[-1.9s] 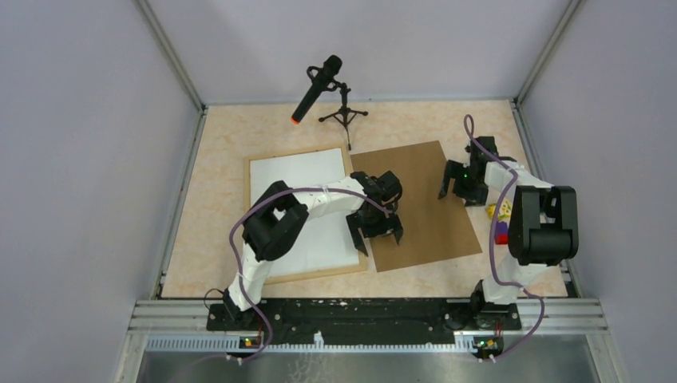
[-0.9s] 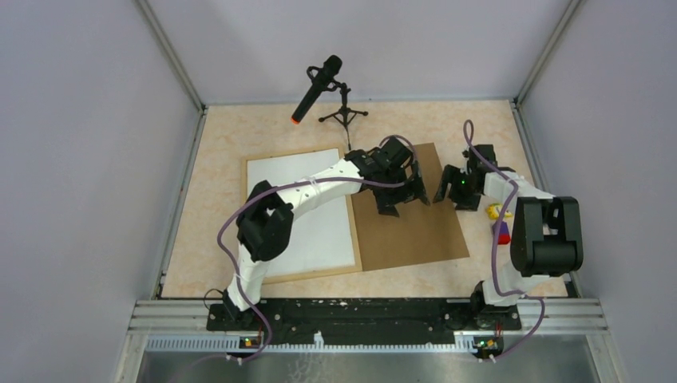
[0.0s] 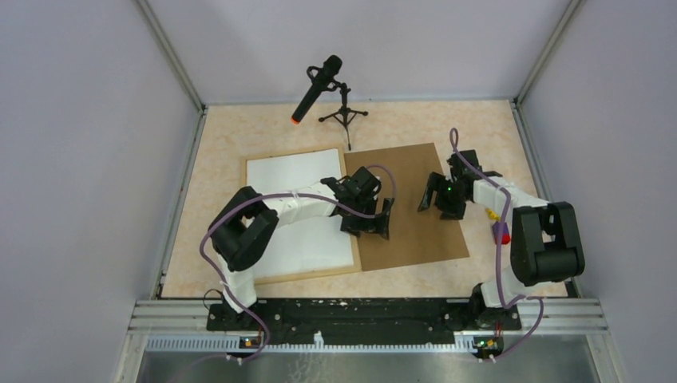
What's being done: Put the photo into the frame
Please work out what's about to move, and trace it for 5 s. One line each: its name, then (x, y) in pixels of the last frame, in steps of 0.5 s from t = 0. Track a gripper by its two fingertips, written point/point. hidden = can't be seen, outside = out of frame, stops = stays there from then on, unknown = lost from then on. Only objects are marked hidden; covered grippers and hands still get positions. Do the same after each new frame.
wooden picture frame with white sheet: (299, 214) (289, 214) (281, 214) stops
robot's left gripper: (360, 234)/(387, 237) (343, 236)/(371, 235) (348, 264)/(377, 253) (356, 269)/(383, 257) (364, 264)/(390, 254) (381, 236)/(406, 231) (365, 233)/(392, 235) (349, 238)/(377, 241) (339, 246)/(368, 246) (347, 251)/(375, 248) (353, 255)/(381, 248)
robot's right gripper: (421, 210)/(441, 217) (429, 212)/(454, 220) (447, 217)/(474, 226) (443, 224)/(467, 230) (443, 227)/(462, 231) (433, 230)/(450, 237) (427, 233)/(447, 239) (420, 232)/(448, 237) (421, 231)/(450, 239) (421, 230)/(449, 240) (424, 225)/(450, 236)

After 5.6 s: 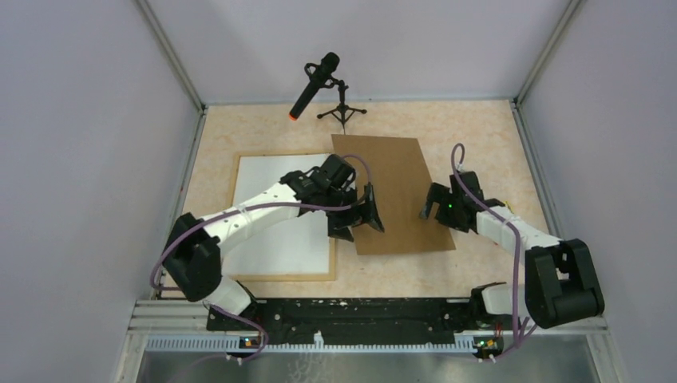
brown backing board: (390, 195) (354, 197) (348, 205) (349, 205) (347, 203) (344, 201) (342, 200) (337, 198) (324, 202) (313, 206) (305, 207)
wooden picture frame with white sheet: (279, 215) (279, 215) (279, 215) (279, 215) (279, 215) (279, 215) (280, 215) (288, 214) (299, 212) stops
robot's left gripper: (357, 238)/(384, 230) (303, 236)/(328, 220) (282, 228)/(310, 218) (309, 224)/(333, 215) (307, 231)/(330, 220) (271, 192)/(297, 182) (216, 224)/(236, 203) (232, 220)/(249, 199) (245, 221)/(260, 202) stops
robot's right gripper: (419, 217)/(446, 226) (380, 227)/(404, 233) (391, 230)/(414, 239) (385, 223)/(405, 232) (381, 221)/(392, 228) (379, 221)/(379, 221) (377, 218)/(377, 219) (374, 212)/(374, 213) (358, 217)/(358, 217) (346, 216)/(346, 216) (338, 217)/(338, 217)

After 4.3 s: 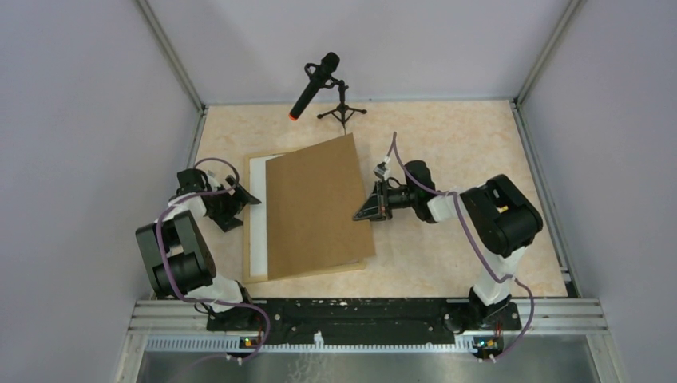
brown backing board: (316, 205) (308, 206) (300, 207) (302, 207) (300, 205) (301, 205) (302, 205) (304, 205) (304, 205) (327, 205) (334, 206)
wooden picture frame with white sheet: (300, 212) (300, 212) (300, 212) (301, 211) (301, 209) (302, 207) (303, 206) (304, 205) (304, 205) (327, 205) (334, 206)
robot's left gripper: (245, 221)/(260, 202) (245, 221)/(260, 202) (245, 221)/(260, 202) (245, 221)/(261, 201) (248, 220)/(263, 200) (246, 218)/(261, 199) (246, 218)/(261, 199) (248, 218)/(263, 199) (248, 218)/(263, 199) (275, 234)/(289, 213) (279, 220)/(302, 208)
robot's right gripper: (353, 217)/(353, 218) (342, 213)/(342, 213) (337, 219)/(337, 219) (341, 217)/(341, 217) (337, 216)/(338, 216) (336, 213)/(338, 214) (334, 213)/(344, 212) (335, 216)/(355, 211) (333, 208)/(353, 205) (354, 199)/(380, 199) (392, 203)/(420, 213)

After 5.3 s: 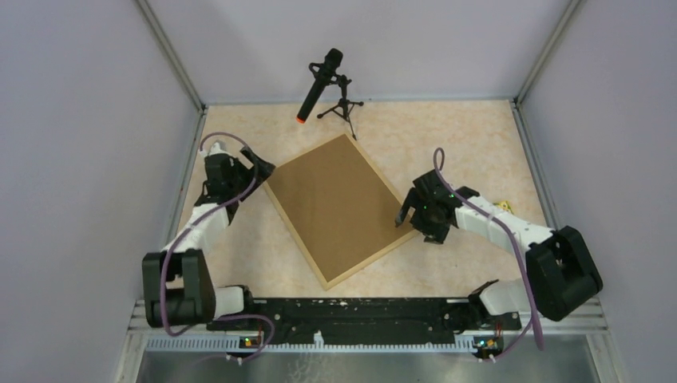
brown backing board: (338, 207) (341, 207) (343, 206) (343, 206) (341, 205) (341, 205) (342, 207) (349, 220) (357, 229) stops
wooden picture frame with white sheet: (338, 207) (341, 207) (343, 206) (343, 206) (341, 206) (341, 206) (342, 208) (349, 221) (357, 230) stops
robot's left gripper: (256, 184)/(273, 166) (268, 152)/(279, 138) (282, 178)/(290, 163) (293, 221)/(308, 207) (269, 180)/(286, 164) (268, 169)/(286, 154) (277, 173)/(292, 157) (278, 202)/(292, 184) (281, 216)/(294, 197) stops
robot's right gripper: (398, 224)/(424, 238) (395, 227)/(420, 242) (397, 215)/(421, 229) (404, 199)/(429, 209) (406, 201)/(429, 209) (404, 201)/(421, 207) (394, 197)/(410, 205) (398, 207)/(420, 215) (412, 235)/(430, 243) (411, 227)/(429, 238) (402, 223)/(419, 233)

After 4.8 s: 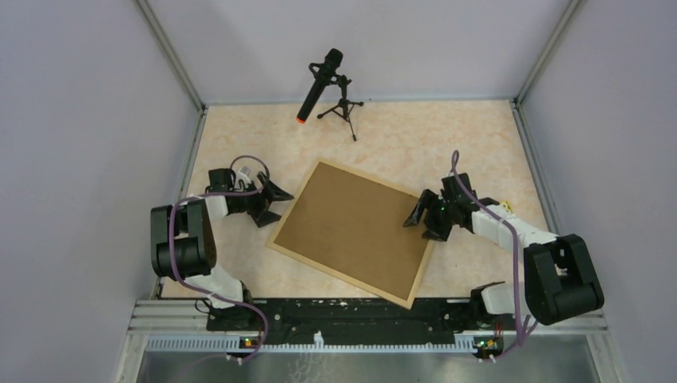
brown backing board: (357, 229) (357, 229) (357, 229) (357, 229) (357, 229) (356, 229) (356, 229) (355, 229) (352, 228) (343, 225) (343, 225)
wooden picture frame with white sheet: (357, 230) (357, 230) (357, 230) (357, 230) (357, 230) (356, 230) (356, 229) (355, 229) (352, 228) (343, 225) (343, 225)
robot's left gripper: (282, 217)/(293, 198) (282, 216)/(294, 198) (272, 215)/(291, 201) (353, 216)/(361, 215) (374, 231)/(375, 231) (371, 233)/(372, 233) (371, 233)/(372, 233) (371, 233)/(371, 233) (366, 233)/(366, 233) (357, 228)/(357, 227) (357, 228)/(357, 228)
robot's right gripper: (405, 225)/(422, 235) (402, 212)/(425, 219) (391, 212)/(414, 217) (425, 220)/(443, 226) (434, 239)/(441, 242) (432, 240)/(439, 243) (430, 240)/(436, 243) (423, 239)/(437, 241) (405, 227)/(430, 233) (413, 237)/(427, 240) (413, 259)/(420, 260)

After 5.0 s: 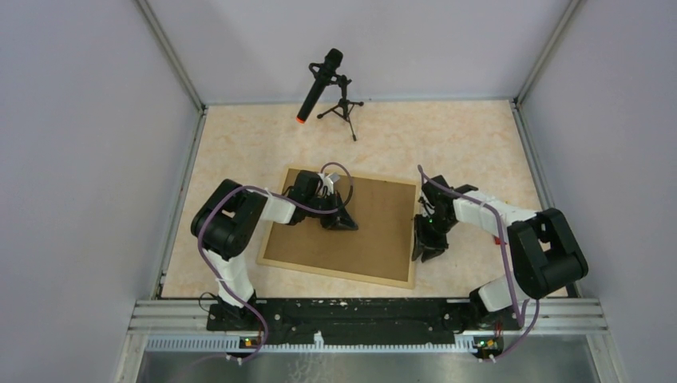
brown backing board: (343, 225) (343, 225) (343, 225) (343, 225) (343, 225) (342, 225) (342, 224) (347, 224) (356, 224) (360, 223) (372, 213)
wooden picture frame with white sheet: (343, 225) (343, 225) (343, 225) (343, 225) (343, 225) (342, 225) (342, 224) (347, 225) (356, 225) (360, 223) (372, 214)
robot's left gripper: (357, 228)/(357, 227) (357, 228)/(357, 228) (357, 228)/(357, 228) (357, 228)/(357, 228) (356, 228)/(357, 228) (355, 228)/(356, 228) (288, 204)/(310, 193) (265, 224)/(287, 209) (278, 228)/(297, 212) (286, 232)/(306, 218) (326, 269)/(349, 264)
robot's right gripper: (413, 259)/(421, 260) (411, 259)/(419, 260) (412, 263)/(420, 264) (410, 264)/(416, 265) (409, 264)/(415, 266) (391, 244)/(415, 246) (389, 225)/(411, 226) (388, 218)/(410, 219) (401, 219)/(425, 221) (410, 212)/(433, 218) (384, 154)/(405, 158)

